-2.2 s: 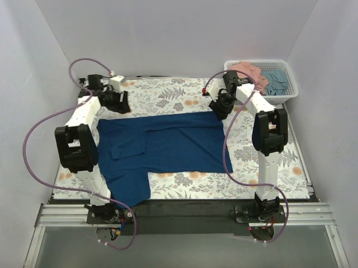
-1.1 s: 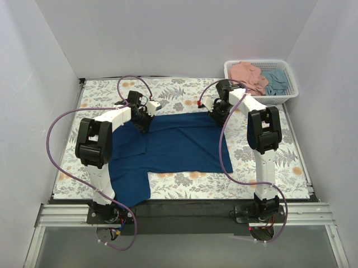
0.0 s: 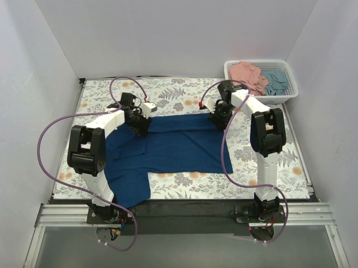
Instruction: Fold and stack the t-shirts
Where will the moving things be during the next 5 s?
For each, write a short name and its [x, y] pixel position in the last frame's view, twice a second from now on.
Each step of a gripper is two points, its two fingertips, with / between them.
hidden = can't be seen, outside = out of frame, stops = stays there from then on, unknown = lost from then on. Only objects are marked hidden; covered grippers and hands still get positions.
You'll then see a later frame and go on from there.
navy blue t-shirt: [160, 152] [160, 152] [160, 152] [160, 152] [160, 152] [160, 152] [160, 152] [160, 152] [160, 150] [160, 136] [160, 131]
robot's left gripper: [143, 132]/[146, 135] [109, 123]/[115, 123] [104, 131]/[109, 130] [105, 134]/[110, 133] [108, 133]/[110, 133] [107, 133]/[108, 133] [107, 137]/[108, 137] [103, 120]/[106, 120] [107, 130]/[110, 130] [110, 109]/[112, 109] [103, 104]/[115, 105]
robot's right gripper: [220, 131]/[222, 124] [209, 121]/[212, 114] [208, 125]/[211, 119] [208, 125]/[211, 119] [208, 125]/[211, 119] [209, 124]/[212, 119] [209, 124]/[212, 119] [210, 123]/[212, 118] [214, 123]/[216, 119] [214, 108]/[218, 103] [213, 115]/[219, 103]

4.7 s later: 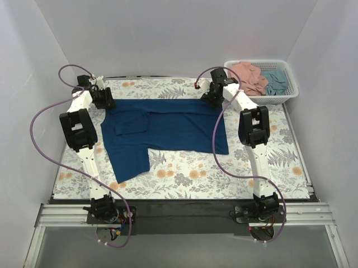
navy blue t-shirt: [160, 131] [160, 131] [160, 131] [160, 131] [160, 131] [160, 133] [163, 133] [164, 128] [164, 125] stops
robot's left gripper: [111, 107]/[116, 106] [103, 113]/[113, 117] [112, 141]/[120, 144] [113, 144]/[120, 149] [117, 153]/[121, 160] [118, 161]/[118, 162] [114, 150]/[114, 151] [115, 124]/[116, 125] [116, 122]/[117, 122] stops
robot's right gripper: [214, 108]/[219, 100] [214, 125]/[218, 114] [221, 154]/[222, 148] [223, 154]/[224, 151] [224, 151]/[224, 151] [224, 151]/[224, 151] [227, 155]/[227, 155] [225, 135]/[225, 135] [225, 124]/[225, 124] stops

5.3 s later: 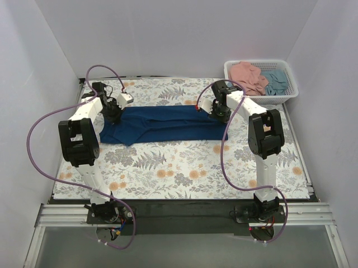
navy blue t-shirt: [164, 124] [164, 124] [164, 124] [165, 125] [166, 130] [168, 136] stops
robot's left gripper: [119, 121]/[120, 122] [118, 119]/[118, 120] [110, 120]/[116, 123] [112, 139]/[117, 140] [112, 150]/[117, 151] [132, 140]/[138, 143] [140, 149]/[143, 150] [140, 145]/[145, 147] [144, 141]/[145, 142] [149, 132]/[150, 133] [148, 129]/[151, 130]
robot's right gripper: [224, 123]/[224, 123] [224, 125]/[224, 125] [222, 125]/[224, 121] [219, 137]/[221, 134] [224, 145]/[226, 142] [219, 150]/[221, 146] [219, 151]/[222, 148] stops

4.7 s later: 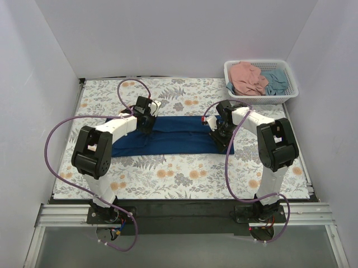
robot's left gripper: [149, 132]/[150, 132] [146, 126]/[152, 128] [124, 134]/[132, 135] [110, 128]/[117, 131] [116, 127]/[121, 129] [120, 130]/[121, 130] [121, 125]/[122, 125] [120, 120]/[121, 121] [118, 123]/[123, 125] [128, 146]/[130, 146] [131, 125]/[133, 126]
robot's right gripper: [220, 152]/[223, 150] [220, 152]/[222, 150] [215, 141]/[218, 138] [215, 145]/[218, 142] [215, 145]/[218, 142] [216, 147]/[219, 144] [216, 147]/[219, 144] [216, 147]/[219, 144] [216, 146]/[219, 143] [216, 143]/[219, 141] [208, 166]/[209, 163]

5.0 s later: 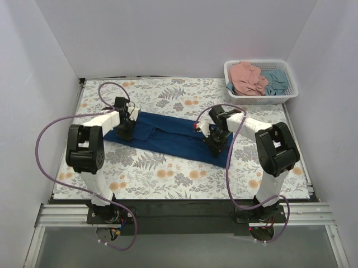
navy blue t-shirt: [169, 138] [173, 133] [174, 135] [172, 142] [170, 142] [170, 137] [172, 134] [177, 128] stops
robot's left gripper: [128, 140]/[130, 141] [142, 97]/[146, 98] [145, 111]/[148, 112] [157, 121]/[160, 121] [165, 111]/[167, 111] [159, 117]/[161, 117] [160, 131]/[162, 131] [162, 122]/[164, 122] [151, 89]/[163, 99] [153, 151]/[156, 170] [156, 169]/[156, 181]
robot's right gripper: [214, 157]/[216, 154] [197, 159]/[199, 156] [203, 161]/[204, 159] [185, 186]/[185, 182] [192, 125]/[194, 121] [189, 130]/[192, 127] [192, 131]/[195, 128] [194, 121]/[199, 117] [193, 89]/[203, 71] [200, 173]/[195, 153] [201, 181]/[197, 172]

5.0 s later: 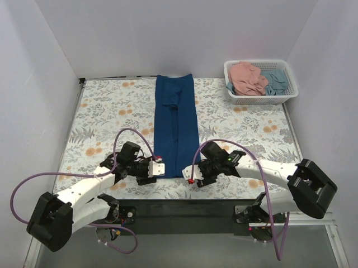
navy blue t-shirt: [177, 128] [177, 128] [176, 126] [176, 122] [176, 117] stops
robot's left gripper: [156, 169]/[156, 181] [158, 172]/[158, 177] [163, 179]/[162, 180] [160, 143]/[161, 144] [160, 118]/[161, 119] [159, 118]/[159, 119] [152, 104]/[155, 108] [171, 141]/[175, 140] [163, 149]/[165, 146] [152, 139]/[155, 141] [158, 143]/[160, 150]
robot's right gripper: [201, 181]/[197, 172] [195, 174]/[194, 171] [194, 179]/[194, 179] [191, 141]/[191, 141] [190, 118]/[190, 118] [190, 119]/[190, 119] [189, 104]/[191, 95] [182, 137]/[185, 134] [188, 144]/[191, 143] [197, 137]/[200, 131] [197, 146]/[197, 137]

